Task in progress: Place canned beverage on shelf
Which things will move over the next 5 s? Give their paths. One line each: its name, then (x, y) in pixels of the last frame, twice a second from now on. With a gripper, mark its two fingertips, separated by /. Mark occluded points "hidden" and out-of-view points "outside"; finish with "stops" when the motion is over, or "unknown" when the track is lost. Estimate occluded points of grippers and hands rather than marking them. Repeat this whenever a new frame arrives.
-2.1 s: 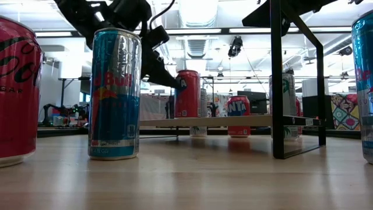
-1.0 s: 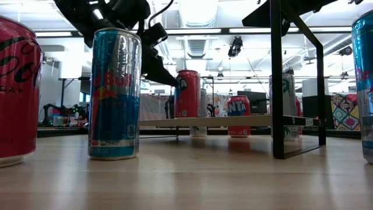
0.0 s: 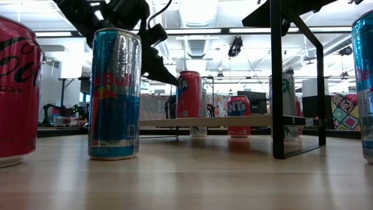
robot's left gripper: (177, 84)/(177, 84) (179, 95)/(179, 95) (185, 97)/(185, 97) (188, 93)/(188, 93) (187, 82)/(187, 82) (177, 44)/(177, 44) (169, 30)/(169, 30) outside outside outside outside
robot's right gripper: (241, 24)/(241, 24) (241, 24)/(241, 24) (241, 25)/(241, 25) (242, 25)/(242, 25) (242, 25)/(242, 25) (239, 17)/(239, 17) (231, 14)/(231, 14) (224, 18)/(224, 18) outside outside outside

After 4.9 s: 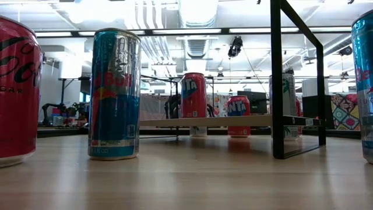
blue and silver Red Bull can: (371, 87) (371, 87) (371, 87) (371, 87) (371, 87) (371, 87) (370, 78) (369, 44) hidden (180, 1) (183, 9)
robot's left gripper: outside outside outside outside outside outside outside outside outside outside (179, 6)/outside

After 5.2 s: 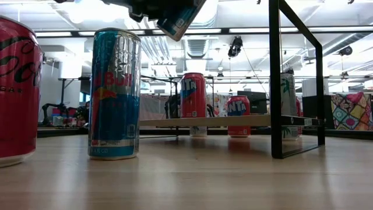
blue and silver Red Bull can: (184, 12) (178, 9) (153, 4) (147, 3) (145, 2) (145, 3) (145, 4) (148, 7) (153, 15) (157, 32) (151, 56)
robot's left gripper: (186, 11)/(193, 5) (187, 12)/(192, 8) outside (156, 1)/outside (157, 3)/outside (156, 4)/outside (155, 8)/outside (152, 15)/(153, 3) (143, 14)/(143, 0) outside outside
robot's right gripper: outside outside outside outside outside outside outside outside outside/(159, 4) (152, 15)/(158, 24) (144, 41)/(150, 48)

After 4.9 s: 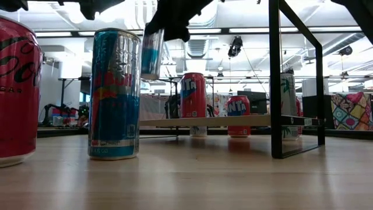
blue and silver Red Bull can: (153, 52) (145, 70) (144, 82) (144, 89) (144, 93) stops
robot's left gripper: outside outside outside (125, 2)/outside (125, 2)/outside (125, 2)/outside (125, 3)/outside (133, 16)/(133, 2) (143, 32)/(144, 26) (135, 62)/(135, 62) (139, 78)/(139, 78)
robot's right gripper: (146, 35)/(152, 43) (135, 58)/(143, 65) (135, 70)/(145, 75) (135, 74)/(145, 79) (137, 78)/(146, 82) (137, 81)/(148, 85) (135, 78)/(148, 84) (147, 48)/(159, 56) (177, 17)/(180, 22) (200, 21)/(200, 21) (203, 8)/(203, 8)

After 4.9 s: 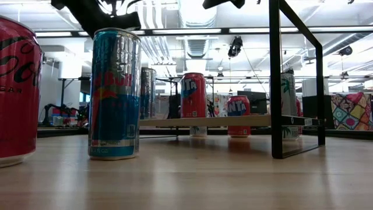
blue and silver Red Bull can: (145, 94) (145, 94) (146, 94) (148, 94) (150, 95) (152, 95) (154, 95) stops
robot's left gripper: (138, 78)/(138, 78) (145, 76)/(145, 76) (144, 76)/(144, 76) (135, 77)/(135, 77) (143, 77)/(143, 77) (142, 78)/(142, 78) (151, 76)/(151, 76) (145, 75)/(145, 75) (145, 77)/(145, 77) (149, 74)/(149, 74) (147, 73)/(147, 73)
robot's right gripper: (203, 8)/(203, 9) (204, 9)/(204, 10) (206, 17)/(206, 17) (207, 19)/(207, 19) (206, 19)/(207, 19) (207, 19)/(207, 19) (207, 19)/(207, 19) (207, 19)/(207, 19) (208, 22)/(208, 22) (208, 23)/(208, 23) (210, 27)/(210, 28)

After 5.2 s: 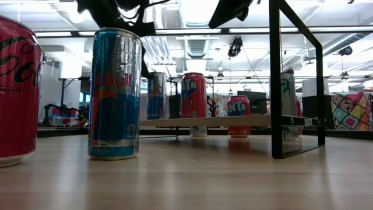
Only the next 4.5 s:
robot's left gripper: (149, 77)/(149, 77) (151, 75)/(151, 75) (149, 77)/(149, 77) (152, 76)/(152, 76) (155, 73)/(155, 73) (153, 78)/(153, 78) (156, 68)/(156, 68) (155, 29)/(155, 29) (151, 34)/(151, 34) (144, 49)/(144, 49)
robot's right gripper: (210, 28)/(210, 28) (210, 28)/(210, 28) (210, 28)/(210, 28) (210, 28)/(210, 28) (210, 28)/(210, 28) (210, 28)/(210, 29) (194, 26)/(194, 26) (187, 28)/(187, 29) (178, 44)/(178, 44) (166, 59)/(166, 59)

